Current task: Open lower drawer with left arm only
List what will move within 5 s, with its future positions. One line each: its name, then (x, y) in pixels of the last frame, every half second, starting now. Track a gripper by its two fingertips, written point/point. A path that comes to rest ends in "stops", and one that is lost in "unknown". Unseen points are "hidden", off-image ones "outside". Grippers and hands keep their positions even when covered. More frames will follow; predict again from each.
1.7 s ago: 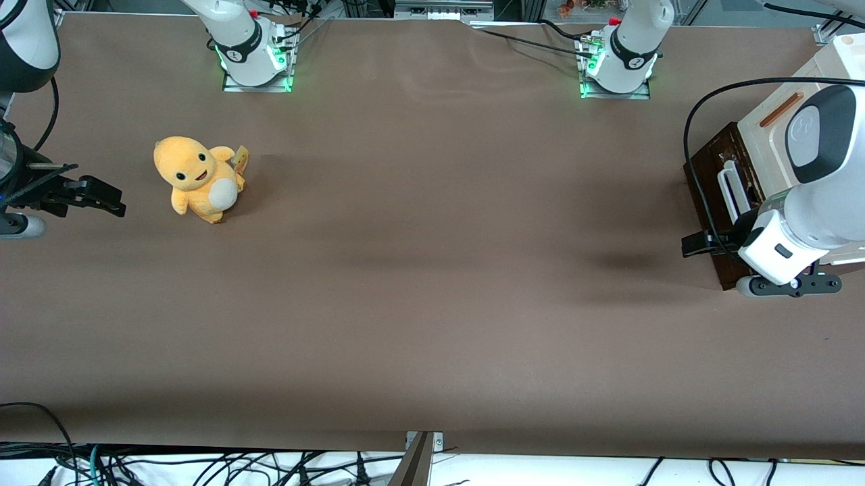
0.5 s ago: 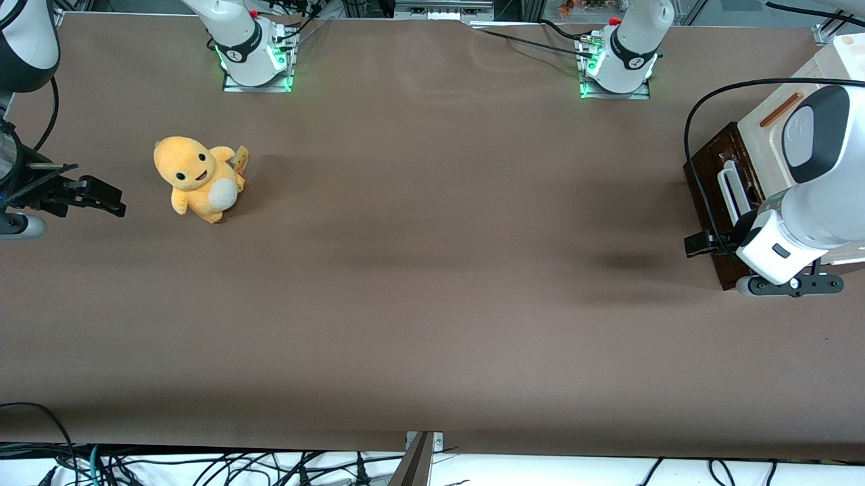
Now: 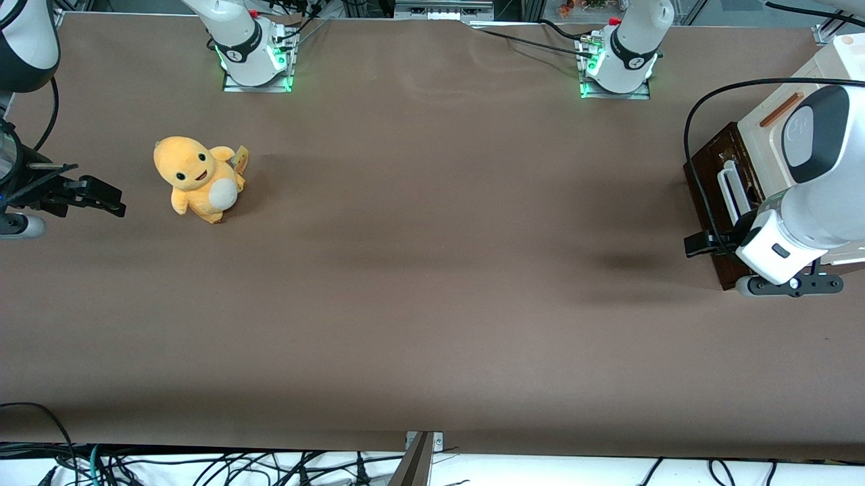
gripper: (688, 252)/(737, 250) (686, 252)/(734, 250) (682, 245)/(730, 244) (671, 238)/(721, 233) (662, 228)/(712, 219) (650, 229)/(695, 218) (650, 225)/(686, 216) (664, 217)/(695, 210) (688, 216)/(718, 207) (703, 219)/(732, 207) (710, 219)/(737, 208)

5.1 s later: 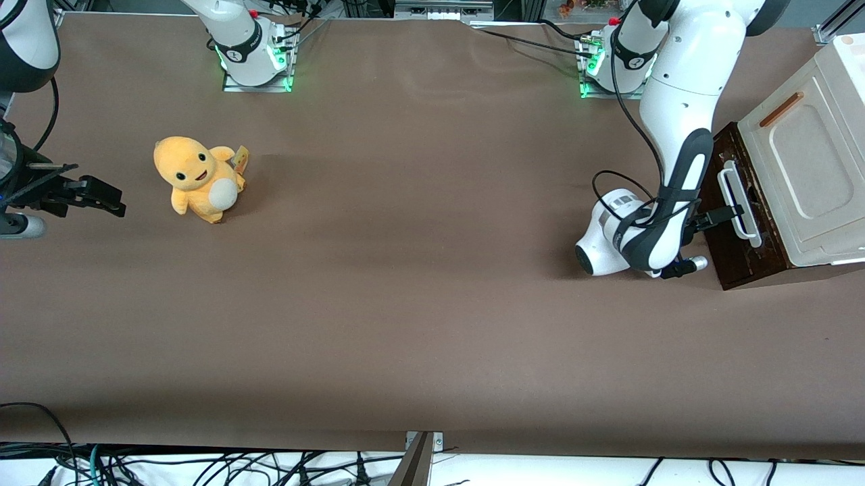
dark wooden drawer with white handle: (780, 198) (780, 198) (780, 198) (778, 198) (775, 198) (764, 200) (748, 201) (743, 202) stops
gripper: (712, 218)/(738, 207) (719, 218)/(745, 207) (728, 215)/(744, 209) (732, 214)/(737, 211) (730, 215)/(735, 212) (716, 217)/(721, 215) (698, 217)/(703, 214) (694, 217)/(699, 214) stops

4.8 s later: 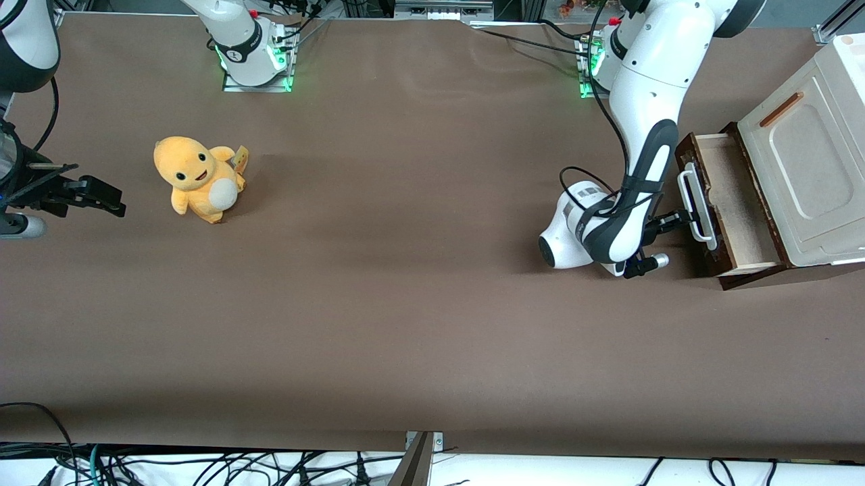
gripper: (690, 217)/(695, 214) (689, 217)/(694, 214) (688, 217)/(694, 214) (669, 218)/(693, 207) (652, 224)/(682, 210) (624, 232)/(661, 217) (609, 237)/(652, 225) (622, 247)/(668, 233) (650, 252)/(699, 239) (680, 256)/(730, 249) (689, 260)/(739, 256)

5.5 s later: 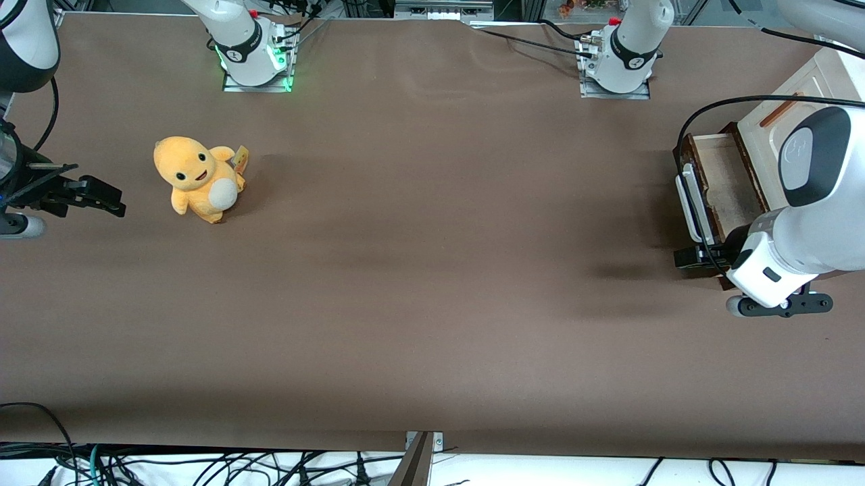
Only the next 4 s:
gripper: (679, 262)/(727, 258) (684, 274)/(733, 273) (688, 273)/(738, 273) (691, 273)/(740, 273) (692, 273)/(742, 273) (693, 273)/(742, 272) (695, 272)/(742, 273) stops

